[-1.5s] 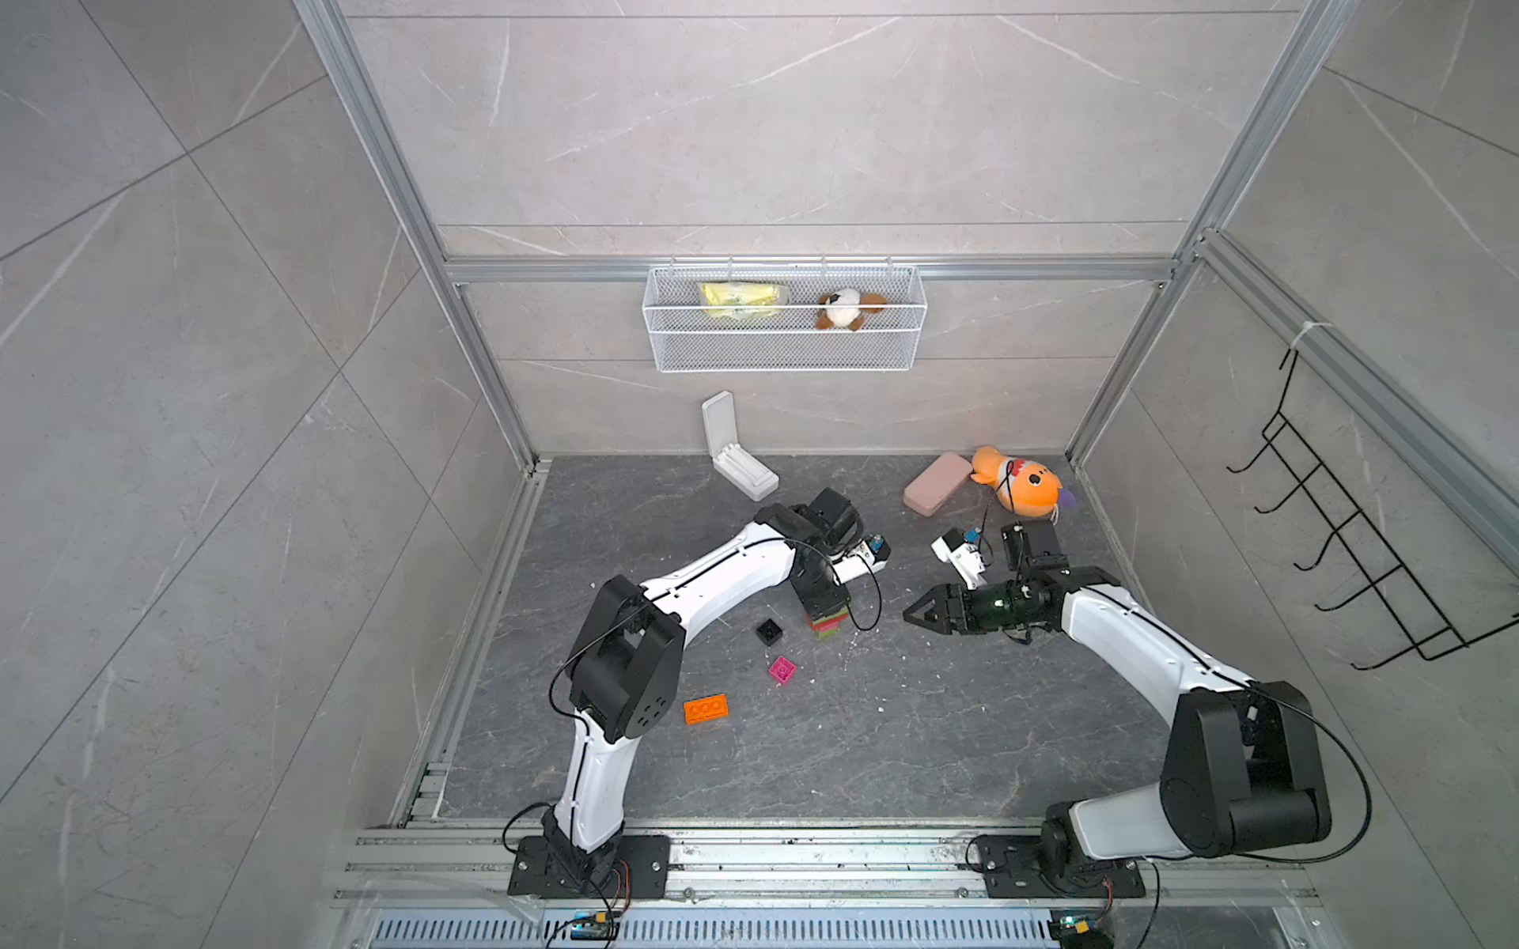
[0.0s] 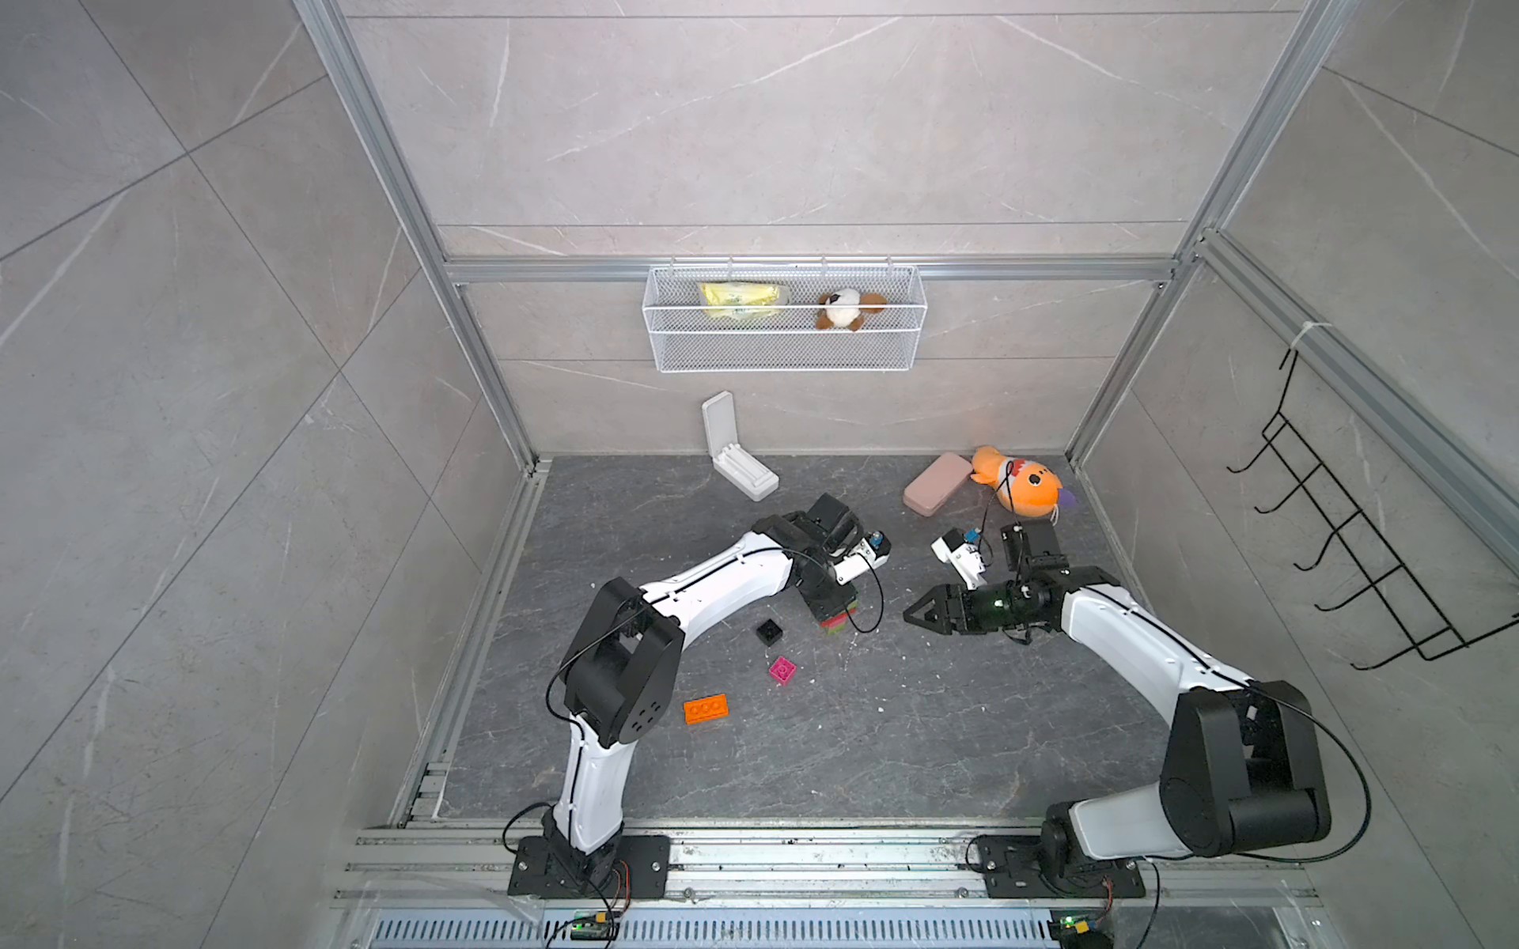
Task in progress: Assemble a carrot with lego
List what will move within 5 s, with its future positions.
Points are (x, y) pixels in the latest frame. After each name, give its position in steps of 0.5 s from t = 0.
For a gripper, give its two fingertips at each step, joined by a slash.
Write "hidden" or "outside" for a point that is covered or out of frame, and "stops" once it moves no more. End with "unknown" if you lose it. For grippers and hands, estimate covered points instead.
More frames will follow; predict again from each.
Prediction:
robot's left gripper: (832, 596)/(842, 612) (836, 599)/(846, 614) (835, 601)/(845, 616) (835, 596)/(846, 611) (816, 614)/(831, 636) (821, 601)/(840, 630) (831, 584)/(845, 597) (832, 587)/(843, 597) (827, 571)/(845, 587) (826, 559)/(846, 576) (743, 578)/(769, 586)
robot's right gripper: (905, 617)/(926, 618) (905, 617)/(926, 618) (905, 617)/(927, 618) (906, 617)/(927, 618) (906, 617)/(927, 618) (906, 617)/(928, 618) (907, 615)/(929, 615) (907, 615)/(929, 616) (907, 615)/(928, 616) (906, 616)/(928, 616) (871, 626)/(898, 618)

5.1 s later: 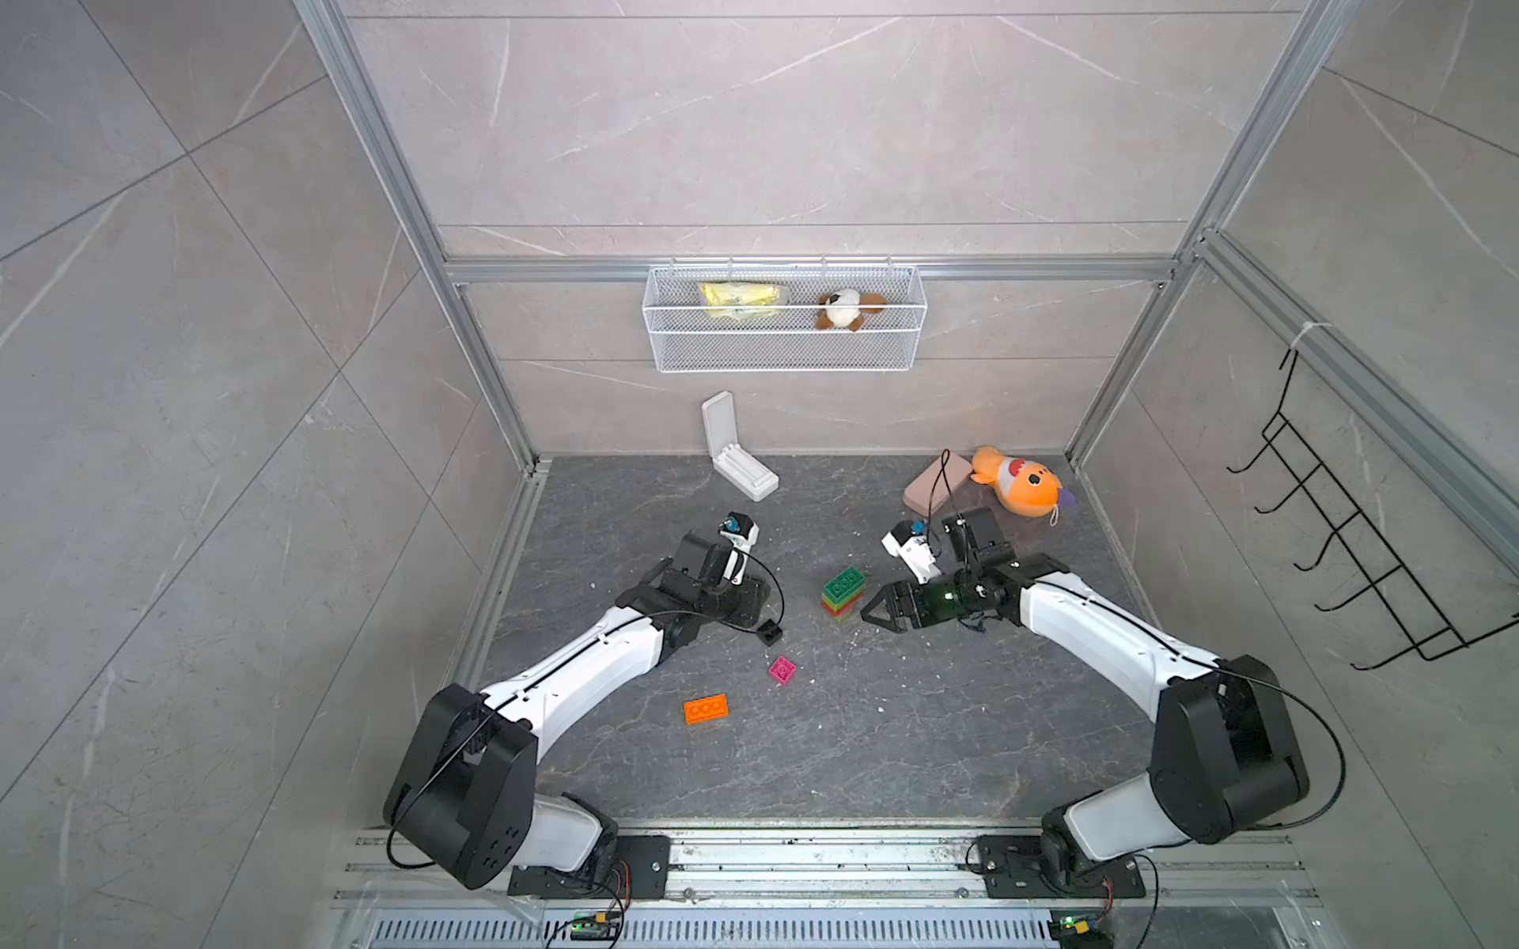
robot's left gripper: (741, 583)/(767, 591) (737, 586)/(764, 593) (731, 607)/(758, 612) (735, 614)/(763, 620) (750, 630)/(782, 643) (758, 630)/(781, 642) (758, 630)/(778, 641) (762, 628)/(777, 636) (785, 570)/(799, 581) (831, 562)/(838, 578) (840, 568)/(846, 584)
robot's right gripper: (863, 615)/(891, 608) (839, 566)/(868, 563) (837, 580)/(861, 578) (842, 597)/(867, 598) (865, 580)/(893, 580) (866, 587)/(893, 587) (867, 592)/(893, 593) (870, 599)/(896, 599) (890, 614)/(919, 611) (899, 627)/(927, 623) (895, 628)/(921, 621)

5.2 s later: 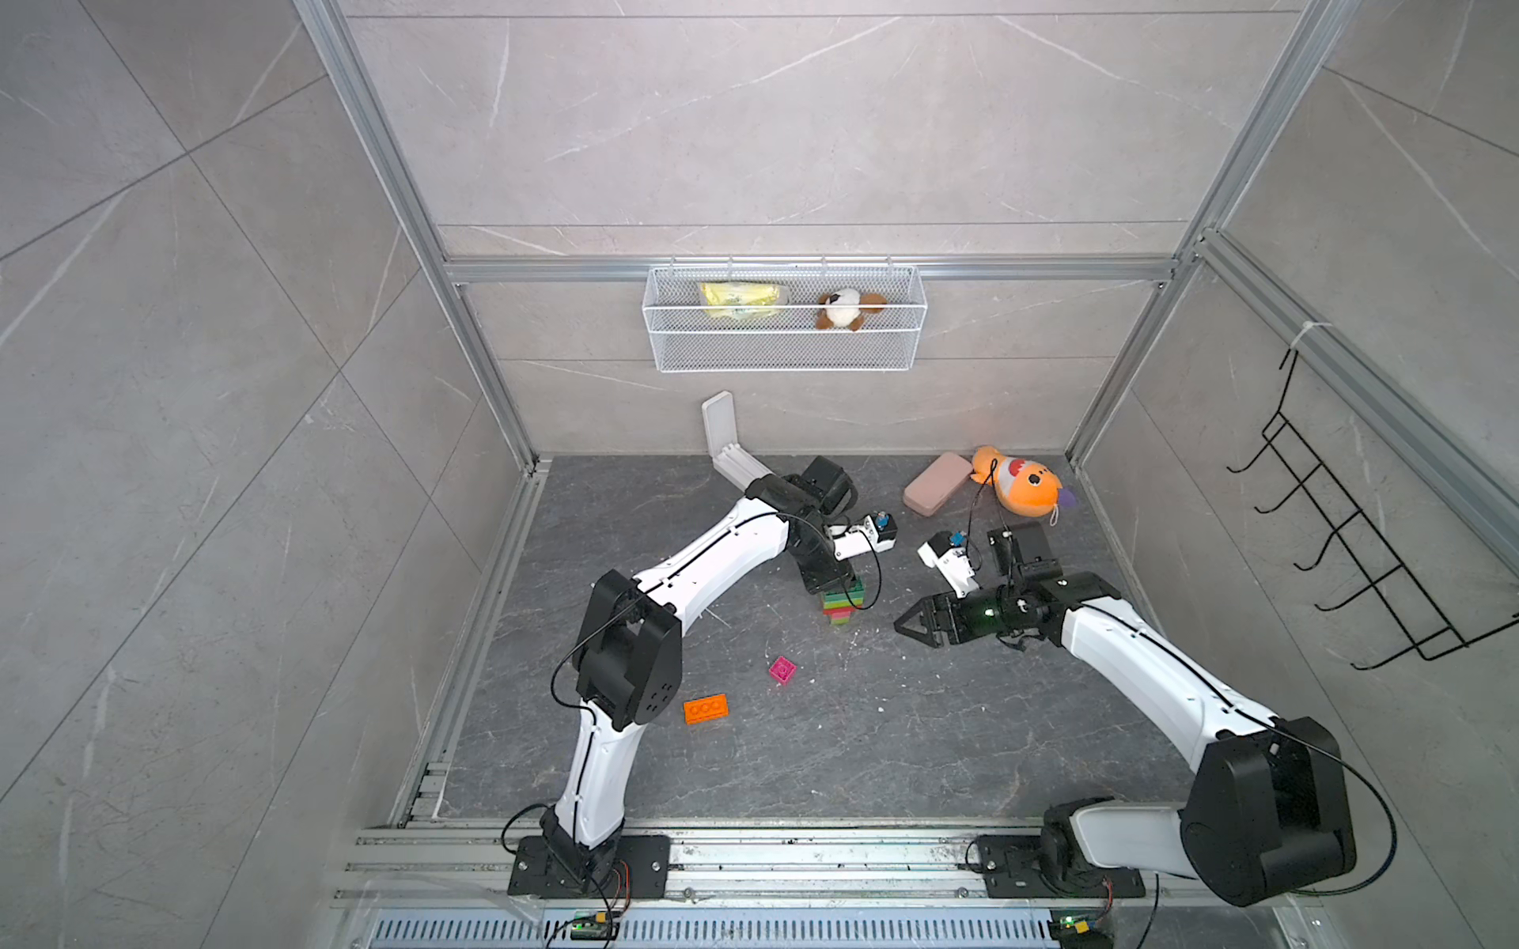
robot's left gripper: (838, 572)/(844, 589) (837, 575)/(843, 591) (837, 576)/(843, 592) (839, 576)/(845, 592) (836, 577)/(842, 594) (835, 578)/(842, 594) (838, 579)/(843, 596) (836, 578)/(841, 594) (838, 577)/(845, 598) (837, 573)/(847, 602) (755, 531)/(784, 550)

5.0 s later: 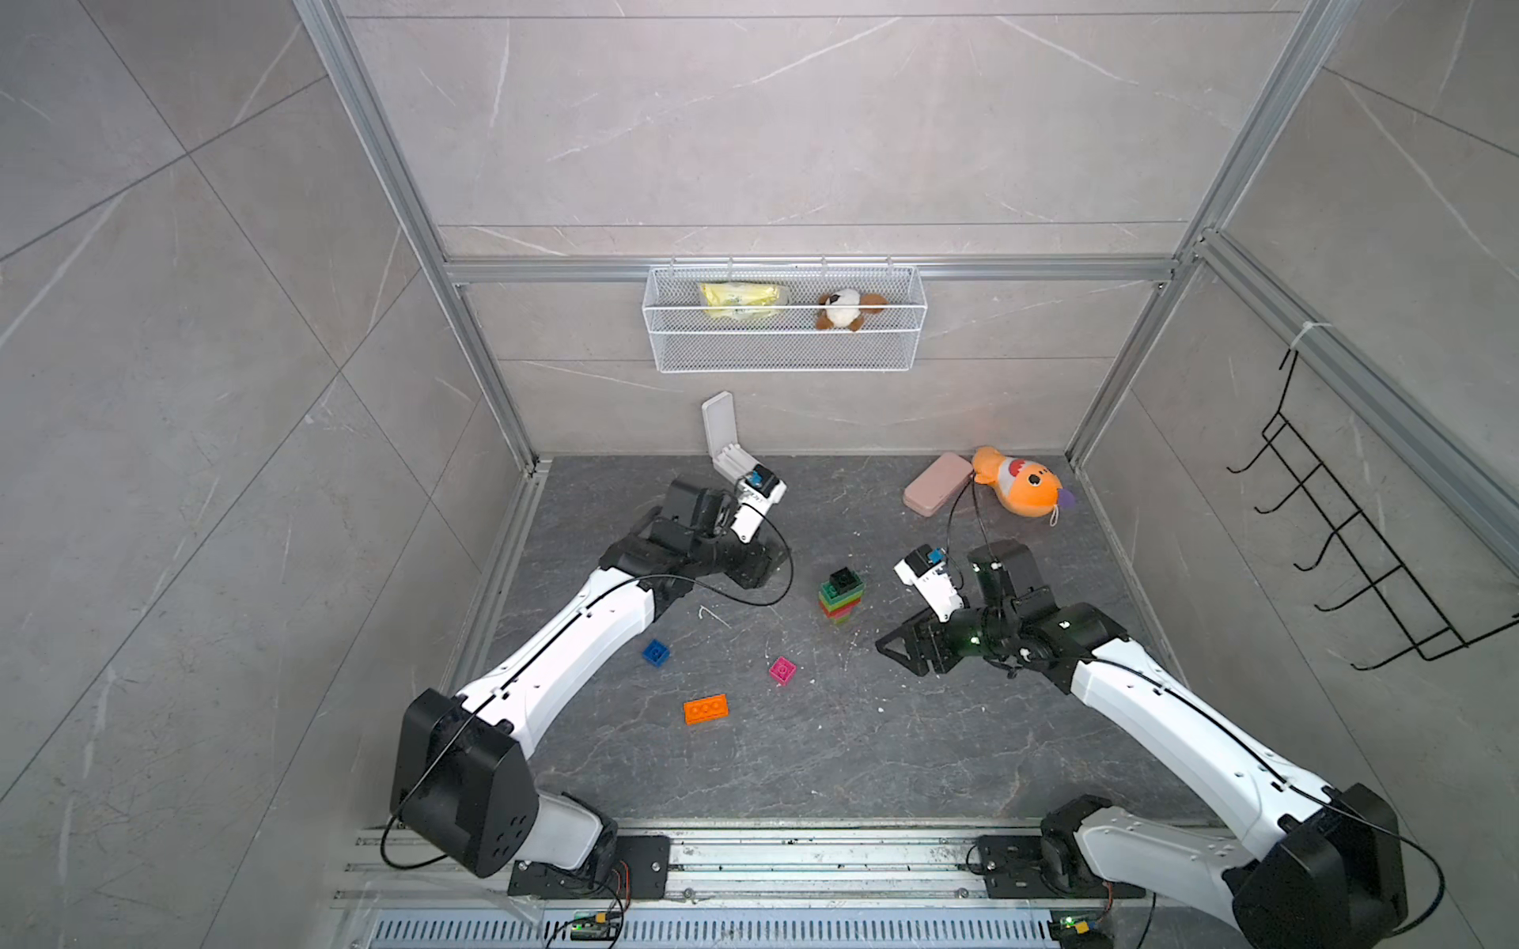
long orange lego brick: (705, 709) (705, 709) (705, 709) (705, 709) (709, 709) (710, 706) (737, 640) (788, 560) hidden hidden hidden
robot's left gripper: (762, 533)/(790, 553) (687, 562)/(725, 562) (698, 623)/(732, 640) (687, 687)/(710, 724) (695, 701)/(710, 731) (697, 701)/(708, 724) (715, 673)/(725, 689) (797, 560)/(811, 572) (838, 554)/(852, 567) (834, 566)/(847, 579) (834, 569)/(847, 582)
robot's right gripper: (878, 645)/(905, 627) (798, 711)/(821, 677) (840, 657)/(867, 632) (845, 661)/(869, 640) (845, 660)/(870, 640) (846, 659)/(871, 640) (868, 634)/(894, 624) (884, 592)/(905, 600) (895, 596)/(918, 605) stops

